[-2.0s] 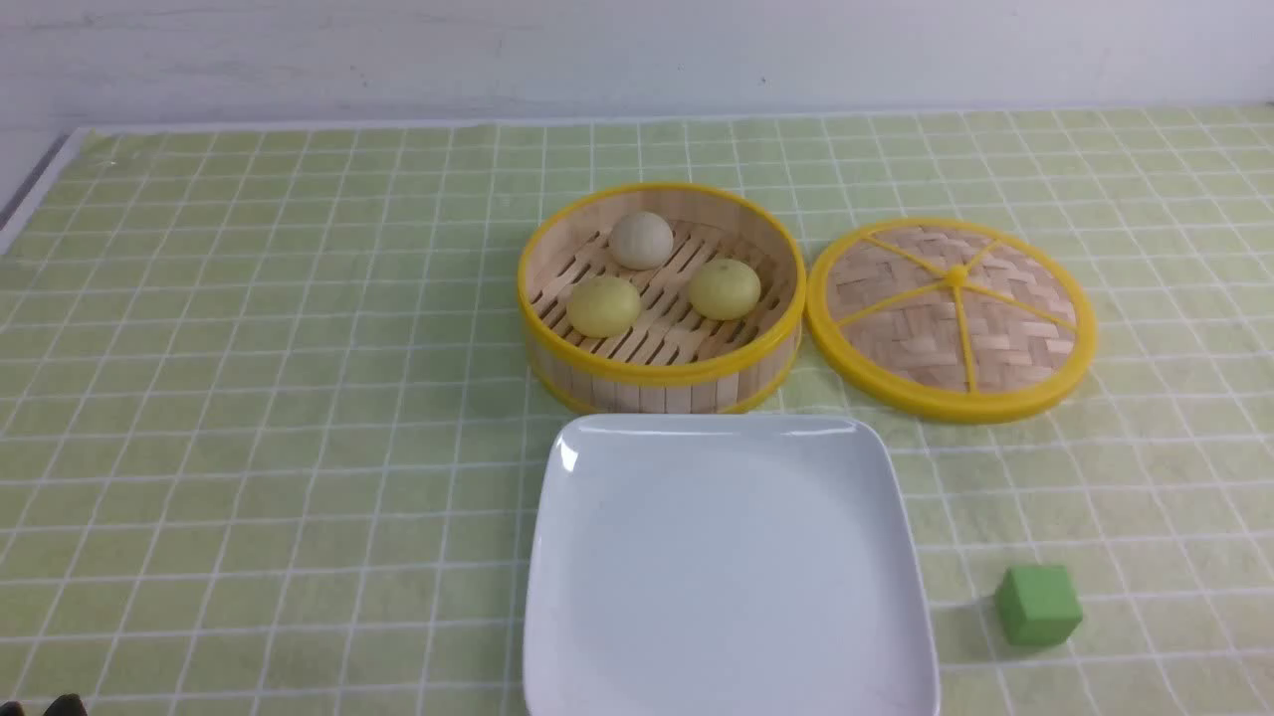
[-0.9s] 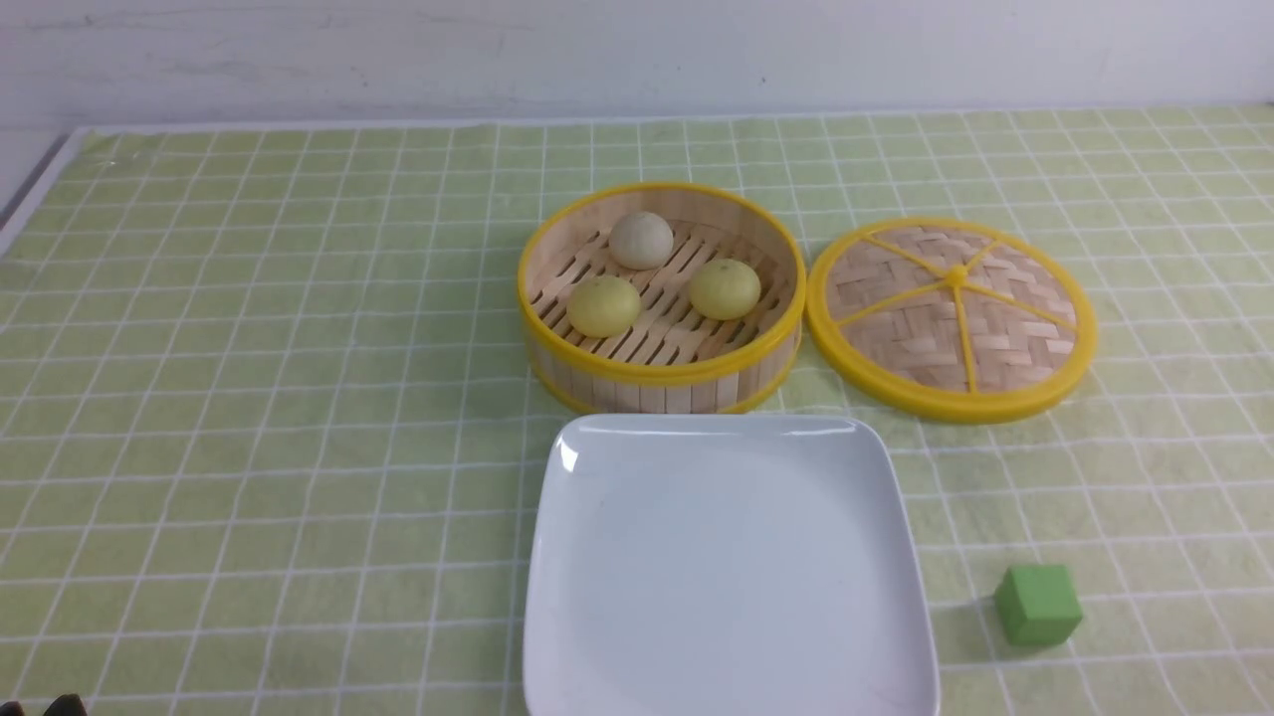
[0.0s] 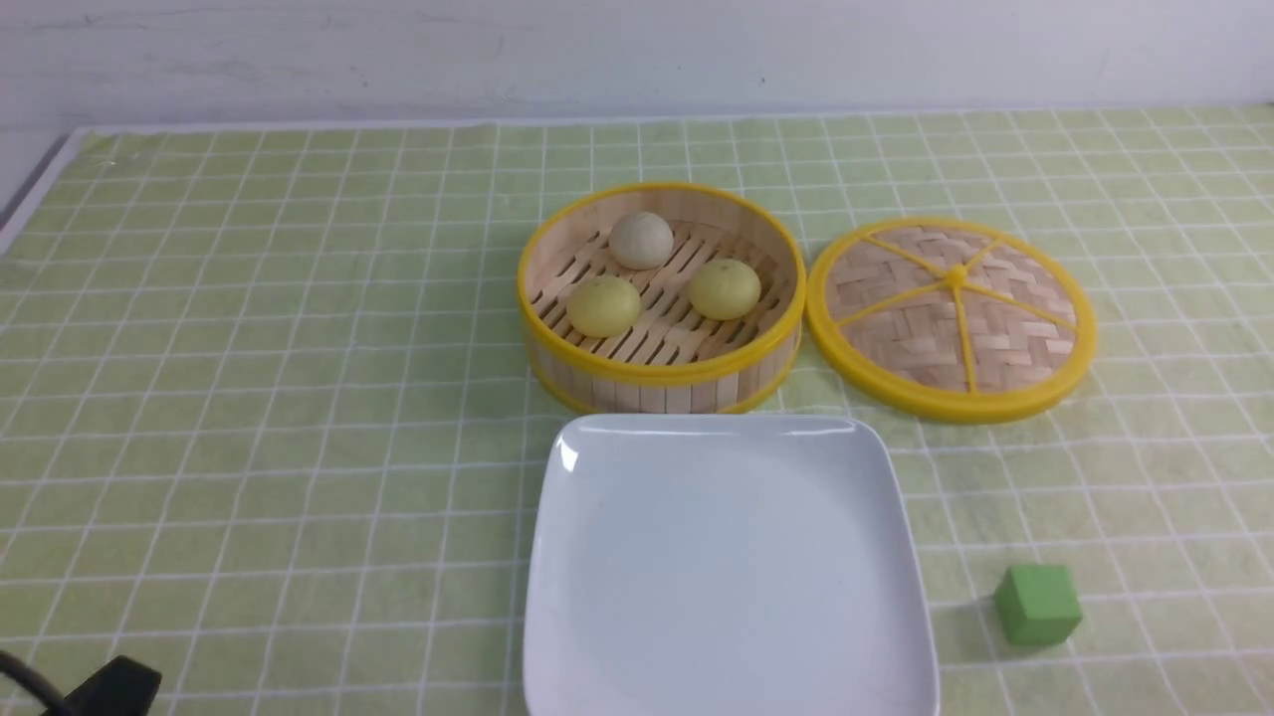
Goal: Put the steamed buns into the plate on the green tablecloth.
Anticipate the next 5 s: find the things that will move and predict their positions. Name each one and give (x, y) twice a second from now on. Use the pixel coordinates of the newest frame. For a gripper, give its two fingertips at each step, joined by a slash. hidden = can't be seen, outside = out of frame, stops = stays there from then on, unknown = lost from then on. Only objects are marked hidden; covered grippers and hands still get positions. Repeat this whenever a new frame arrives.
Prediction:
yellow steamed bun: (725, 288) (725, 288) (725, 288) (725, 288) (725, 288) (760, 398) (795, 507) (809, 532) stops
yellow steamed bun: (603, 306) (603, 306) (603, 306) (603, 306) (603, 306) (603, 306) (603, 306) (603, 306) (603, 306) (603, 306) (610, 261)
robot's left gripper: (109, 709)/(128, 680) (31, 598)/(36, 589) (176, 668)/(176, 668) (221, 648)/(250, 639) (209, 642)/(262, 625) (209, 639)/(262, 622) (209, 628)/(262, 611) (208, 608)/(260, 591) (292, 488)/(293, 488) (564, 275)/(589, 272) (566, 278)/(616, 276)
robot's right gripper: outside outside (1161, 555)/(1167, 555) (785, 332)/(828, 316) (712, 269)/(760, 247) (749, 221)/(752, 220) (814, 460)/(821, 459) (804, 453)/(888, 418) (1173, 371)/(1174, 371) outside outside

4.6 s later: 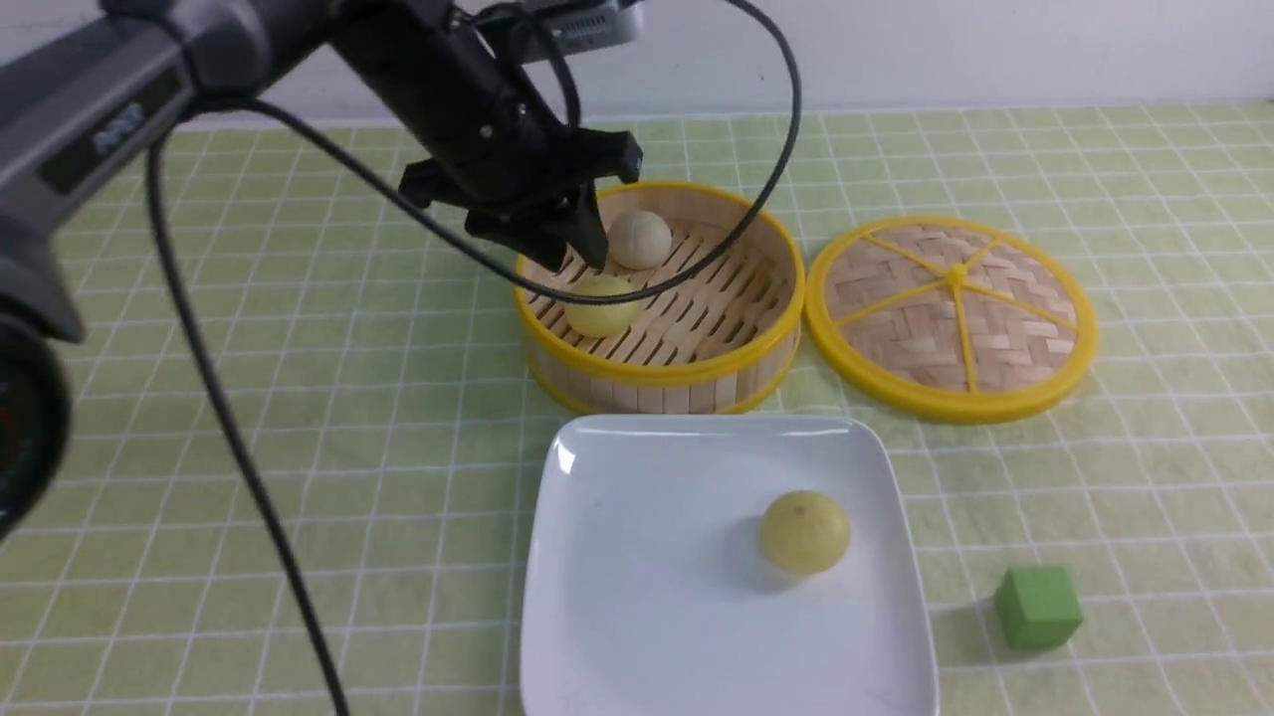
yellow steamed bun: (603, 306) (611, 249) (619, 192) (637, 447) (628, 539) (623, 548) (623, 549) (623, 549) (623, 549) hidden (623, 549)
white steamed bun: (641, 239) (641, 239) (641, 239) (641, 239) hidden (641, 239) (641, 239) (629, 205) (603, 143) (675, 582) (727, 644)
robot's left gripper: (564, 256)/(600, 252) (573, 292)/(621, 290) (615, 246)/(617, 245) (630, 461)/(642, 462) (598, 392)/(675, 400) (603, 181)/(616, 177) (592, 257)/(661, 241) (623, 267)/(632, 266) (573, 2)/(577, 2) (636, 616)/(644, 619) (685, 614)/(752, 643)
robot's right gripper: outside (1272, 683)/outside (1264, 687)/(1269, 684) (1263, 688)/(1271, 684) (1261, 688)/(1272, 682) (1253, 678)/(1267, 671) (1244, 666)/(1261, 657) (1242, 667)/(1263, 656) (1243, 672)/(1267, 659) (1246, 681)/(1272, 666) outside

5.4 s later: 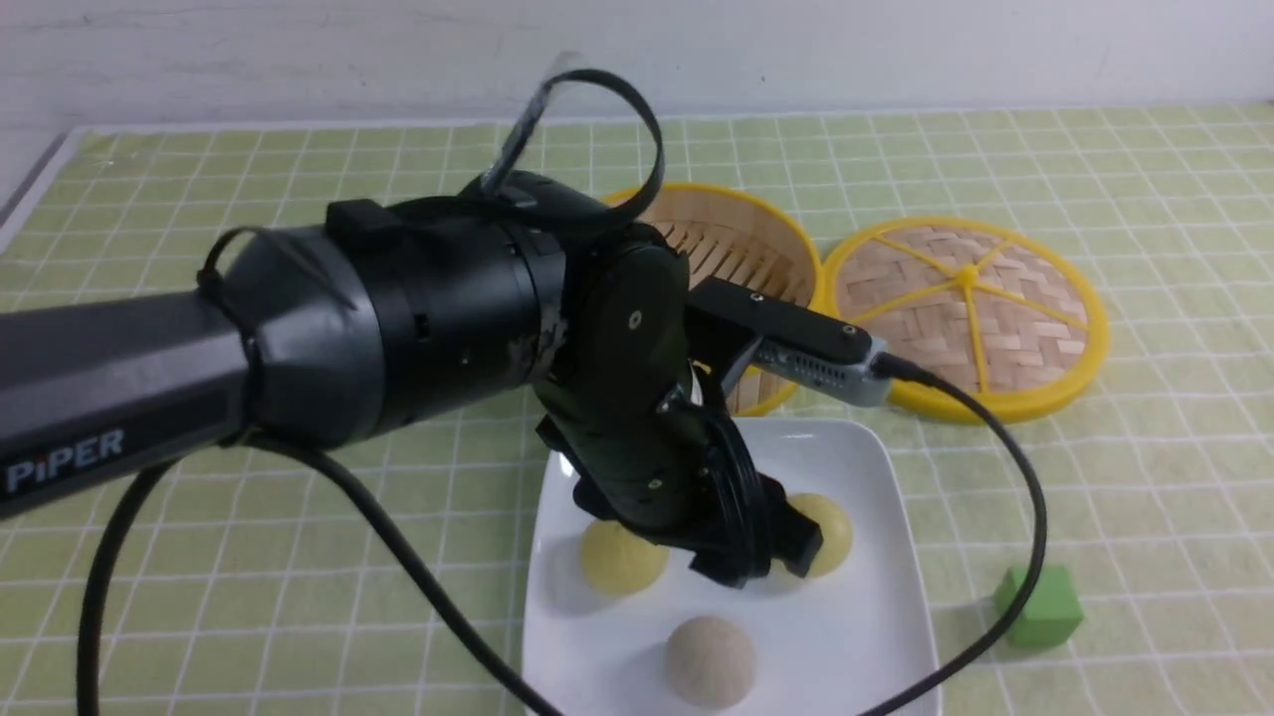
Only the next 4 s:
robot's left gripper: (671, 528)/(744, 567) (691, 539)/(714, 551) (675, 526)/(691, 536) (593, 462)/(594, 462) (429, 520)/(430, 520) (426, 591)/(427, 591) (43, 689)/(47, 689) outside outside

